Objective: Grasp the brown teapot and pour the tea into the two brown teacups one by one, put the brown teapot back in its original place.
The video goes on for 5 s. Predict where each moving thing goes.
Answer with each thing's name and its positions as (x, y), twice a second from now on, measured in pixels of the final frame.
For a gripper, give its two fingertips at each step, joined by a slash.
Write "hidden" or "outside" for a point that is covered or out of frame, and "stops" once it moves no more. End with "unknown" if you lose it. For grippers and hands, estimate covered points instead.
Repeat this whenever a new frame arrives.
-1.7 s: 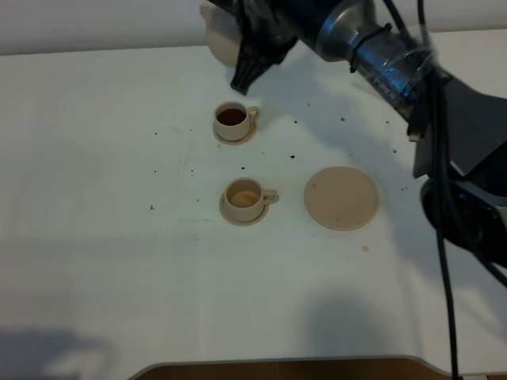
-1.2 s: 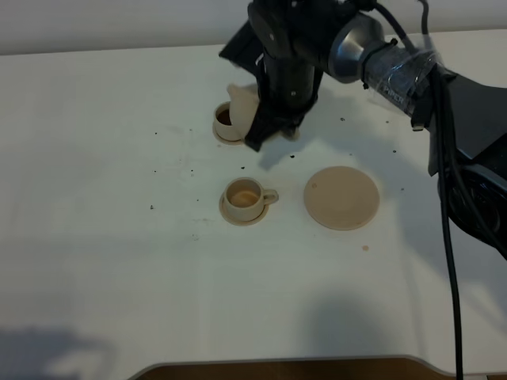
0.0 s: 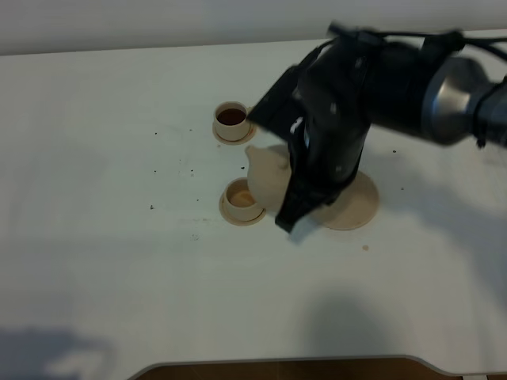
brown teapot: (281, 180) (301, 194) (308, 181) (303, 180) (295, 182) (288, 184) (285, 184) (284, 184) (284, 182) (286, 181) (291, 180)
black robot gripper: (310, 207)/(321, 199) (329, 206)/(338, 198) (337, 190)/(344, 181) (331, 184)/(335, 174) (324, 180)/(323, 169) (317, 176)/(312, 165) (319, 173)/(314, 162) (320, 170)/(315, 159) (321, 168)/(316, 156) (325, 166)/(320, 154) (330, 164)/(325, 153)

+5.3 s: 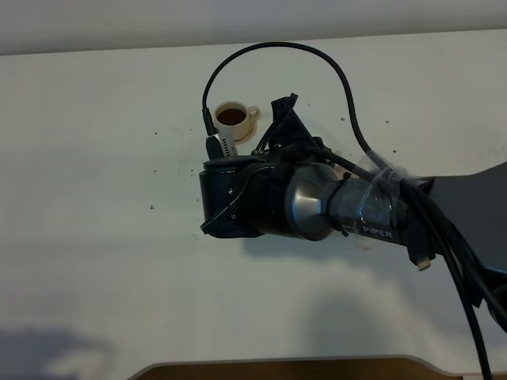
brown teapot: (292, 178) (290, 177) (289, 176) (287, 174) (286, 172) (284, 170) (283, 168) (282, 168) (281, 168) (279, 164) (278, 161)
black robot gripper: (330, 162)/(326, 151) (329, 160)/(323, 148) (328, 158)/(321, 146) (325, 153)/(318, 140) (323, 146)/(315, 134) (320, 142)/(311, 130) (318, 139)/(308, 128) (315, 140)/(305, 128) (313, 140)/(302, 129) (309, 134)/(298, 123) (306, 128)/(294, 118)

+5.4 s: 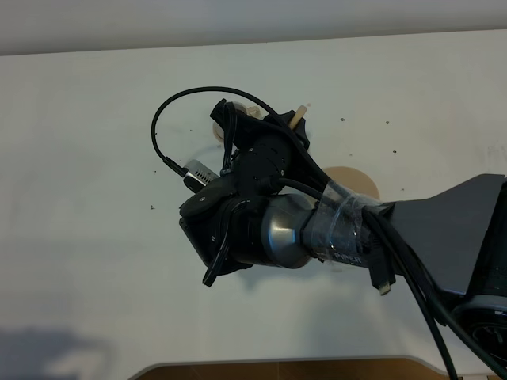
brown teapot: (276, 159) (275, 157) (274, 155) (274, 154) (274, 154) (283, 154) (292, 155) (296, 165) (284, 203) (305, 183) (339, 178)
black robot gripper: (303, 123)/(292, 114) (301, 121)/(288, 112) (298, 119)/(285, 110) (297, 117)/(284, 108) (296, 116)/(284, 107) (308, 136)/(303, 127) (320, 156)/(322, 147) (326, 183)/(334, 174) (314, 224)/(324, 216) (335, 209)/(346, 201) (363, 208)/(374, 202)

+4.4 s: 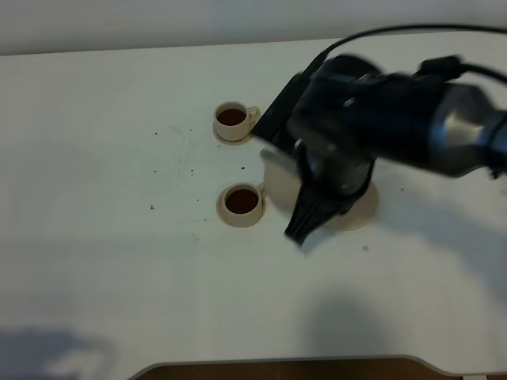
brown teapot: (298, 184) (332, 179) (347, 186) (340, 185) stops
black robot gripper: (330, 209)/(340, 201) (358, 208)/(368, 202) (368, 217)/(379, 211) (360, 218)/(371, 213) (359, 219)/(371, 215) (383, 225)/(404, 224) (413, 232)/(447, 236) (504, 332)/(505, 332) outside outside outside

